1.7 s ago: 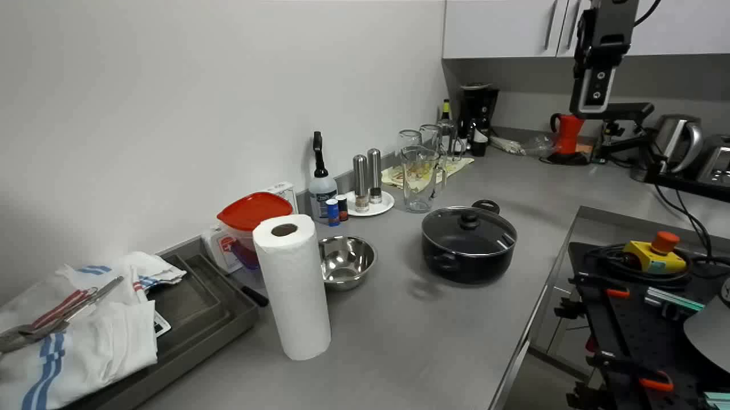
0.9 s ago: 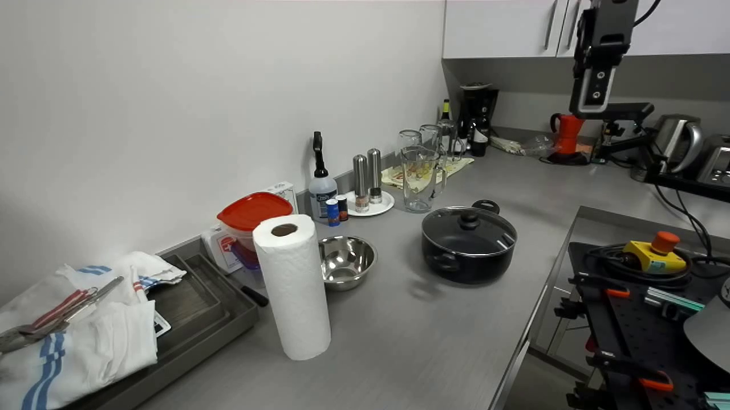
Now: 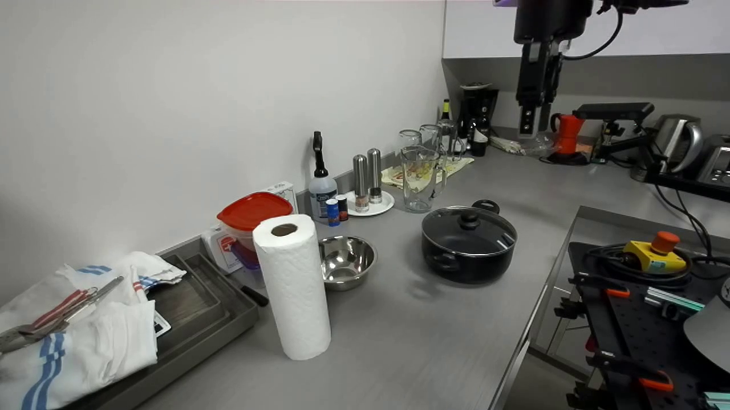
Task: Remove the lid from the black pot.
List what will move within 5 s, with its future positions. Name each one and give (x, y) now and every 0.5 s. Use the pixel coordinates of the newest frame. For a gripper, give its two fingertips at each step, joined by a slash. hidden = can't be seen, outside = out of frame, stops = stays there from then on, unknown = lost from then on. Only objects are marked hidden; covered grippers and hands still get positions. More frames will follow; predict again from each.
gripper: (536, 130)/(524, 138) (524, 140)/(506, 153) (509, 149)/(490, 159) (486, 159)/(466, 166) (475, 171)/(453, 176) (477, 182)/(453, 186) (475, 196)/(450, 199) (481, 205)/(456, 209) (485, 212)/(458, 216) stops

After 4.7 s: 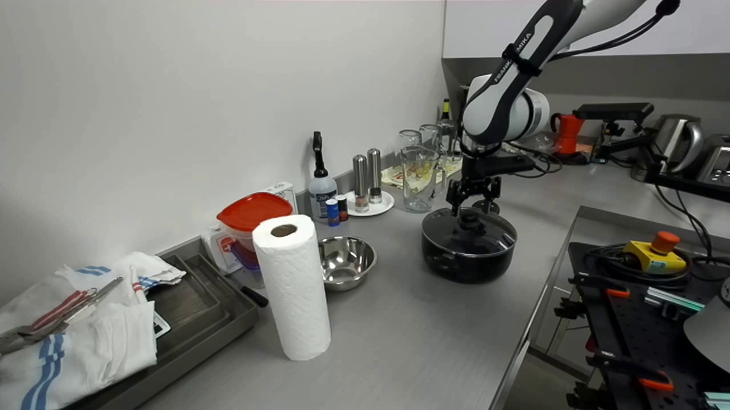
glass lid with black knob: (469, 230) (470, 227) (472, 225) (473, 222) (469, 221) (464, 225) (444, 253) (414, 281) (401, 301) (401, 317) (400, 325)
gripper: (484, 213)/(457, 217) (478, 214)/(462, 218) (477, 215)/(462, 218) (480, 204)/(465, 207) (481, 191)/(467, 195) (467, 203)/(453, 209) (447, 228)/(435, 239) (414, 252)/(401, 266) (401, 274)/(389, 288) (401, 290)/(390, 304) (400, 298)/(391, 311)

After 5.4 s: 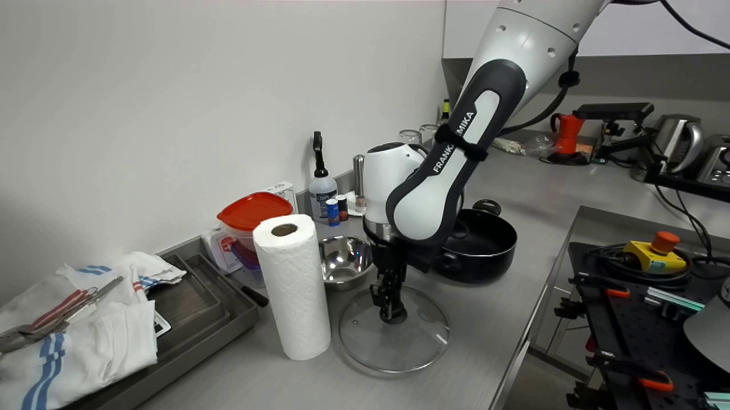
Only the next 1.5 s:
gripper: (395, 302)/(386, 315) (395, 301)/(388, 315) (401, 295)/(390, 320) (405, 287)/(394, 315)

